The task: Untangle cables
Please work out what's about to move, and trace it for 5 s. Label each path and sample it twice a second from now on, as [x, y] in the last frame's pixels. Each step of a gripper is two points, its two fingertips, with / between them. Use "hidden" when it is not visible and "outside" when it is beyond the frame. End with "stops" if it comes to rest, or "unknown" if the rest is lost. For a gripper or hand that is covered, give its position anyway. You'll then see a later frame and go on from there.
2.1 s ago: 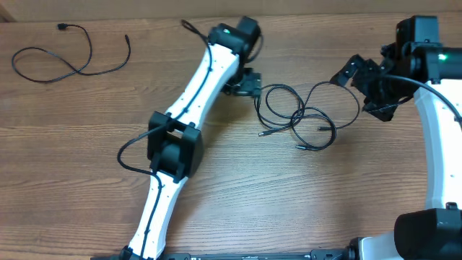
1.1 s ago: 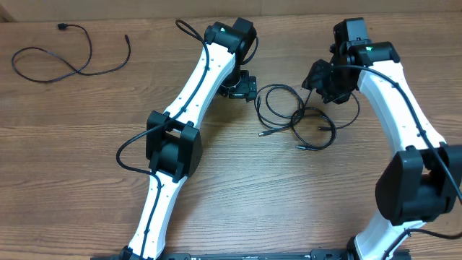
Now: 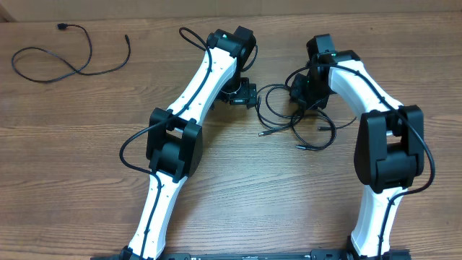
thin black cable: [308, 107] [308, 107] [308, 108] [314, 113] [320, 118] [312, 116] [312, 116] [312, 116] [312, 116] [311, 116] [308, 118]
robot's left gripper: [215, 108]/[247, 107] [215, 108]/[247, 107] [219, 109]/[251, 109] [226, 118]/[258, 118] [239, 124]/[269, 125] [246, 122]/[274, 123] [229, 117]/[257, 118] [245, 115]/[268, 117] [245, 118]/[268, 120] [256, 119]/[256, 119] [246, 99]/[246, 99]
robot's right gripper: [293, 101]/[300, 104] [297, 106]/[305, 109] [299, 112]/[299, 112] [317, 44]/[317, 44] [366, 5]/[366, 5] [384, 39]/[405, 51] [343, 25]/[383, 49] [336, 22]/[376, 46] [379, 18]/[427, 42] stops

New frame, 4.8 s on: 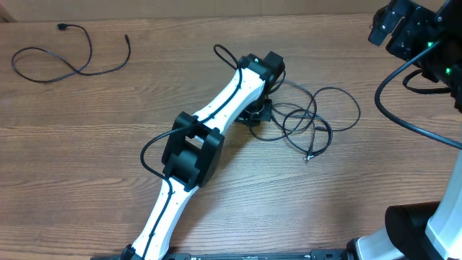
black cable with silver plugs: [302, 121] [300, 121] [299, 121] [299, 121] [299, 121] [299, 121] [299, 116] [300, 106] [293, 67] [275, 44] [250, 32]
thin black cable: [308, 118] [307, 116] [307, 116] [307, 116] [307, 116] [307, 116] [307, 114] [307, 109] [304, 91] [299, 86] [296, 88]
robot's left gripper: [250, 123]/[250, 123] [230, 54]/[230, 54] [225, 78]/[263, 77] [262, 111]/[284, 113] [283, 119]/[302, 121] [281, 117]/[294, 119] [284, 121]/[288, 121] [291, 102]/[291, 102] [289, 46]/[289, 46] [270, 10]/[270, 10] outside

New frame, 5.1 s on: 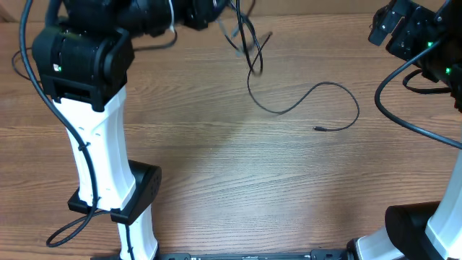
black cable with silver plugs: [245, 30] [232, 61] [222, 96] [218, 56] [217, 86] [228, 49] [223, 92] [227, 76] [245, 118] [250, 92] [267, 109]
thin black cable: [295, 89] [282, 102] [271, 99] stops
robot's left gripper: outside [239, 10]/[239, 10] [222, 5]/[222, 5] outside outside outside outside outside [139, 31]/[182, 11] [188, 35]/[229, 38] [213, 31]/[242, 53]
robot's right gripper: [381, 18]/[429, 42] [381, 18]/[429, 42] [381, 18]/[429, 42] [381, 18]/[429, 42] [369, 14]/[413, 39] [257, 62]/[291, 55] [216, 66]/[242, 46] [229, 62]/[229, 62] [225, 51]/[225, 51] [278, 5]/[278, 5] outside

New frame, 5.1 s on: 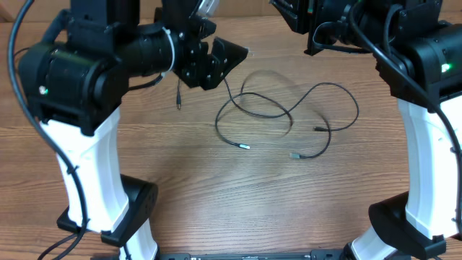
black cable with silver plugs: [271, 116] [265, 117] [263, 118] [263, 118] [263, 118] [263, 118] [263, 116] [263, 101] [256, 69] [246, 63] [233, 88]
robot's left gripper: [216, 29]/[245, 51] [207, 31]/[240, 50] [207, 51]/[240, 62] [214, 74]/[238, 82] [218, 93]/[238, 99] [220, 89]/[239, 96] [228, 94]/[232, 95] [242, 72]/[242, 72] outside outside [188, 20]/[188, 20]
robot's right gripper: [273, 0]/[273, 0] [311, 28]/[314, 49] [337, 20]/[358, 65] stops

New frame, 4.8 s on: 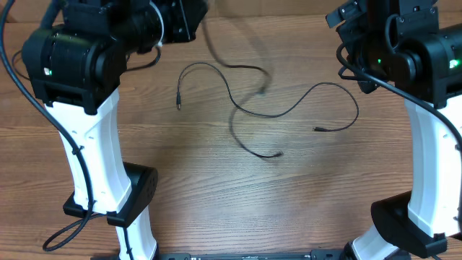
black cable with silver plugs: [242, 83] [221, 95] [237, 69] [234, 65] [231, 74] [229, 84] [240, 95] [235, 83] [228, 74] [229, 80] [230, 86]
robot's left gripper: [203, 8]/[204, 8] [185, 16]/[185, 16] outside outside outside outside [164, 33]/[183, 4] [207, 25]/[238, 34] [221, 16]/[243, 37] [226, 13]/[241, 28] [229, 16]/[238, 25]
robot's right gripper: [338, 20]/[360, 65] [338, 20]/[360, 65] [275, 30]/[316, 47] [246, 59]/[281, 39] [240, 30]/[256, 16] [245, 31]/[245, 31] [242, 20]/[242, 20] outside outside [243, 3]/[243, 3] [239, 6]/[239, 6]

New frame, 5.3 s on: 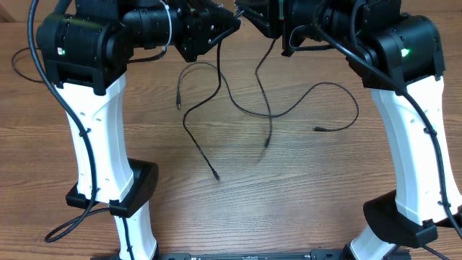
black cable with silver plugs: [231, 89] [227, 83] [196, 84] [159, 87] [121, 90] [101, 107] [81, 124] [80, 128] stops
robot's left gripper: [233, 19]/[238, 23] [235, 13]/[235, 13] [204, 4]/[204, 4] [146, 14]/[146, 13] [65, 23]/[65, 23] [23, 56]/[23, 56] [1, 84]/[1, 83] [3, 134]/[13, 121] [53, 136]/[65, 119] [99, 106]/[113, 95] [116, 109]/[133, 101]
robot's right gripper: [240, 8]/[240, 8] [248, 1]/[250, 15] [330, 8]/[343, 54] [347, 29]/[365, 73] [347, 30]/[367, 72] [347, 30]/[367, 72] [347, 30]/[367, 72] [347, 30]/[368, 72] [341, 32]/[367, 71] stops

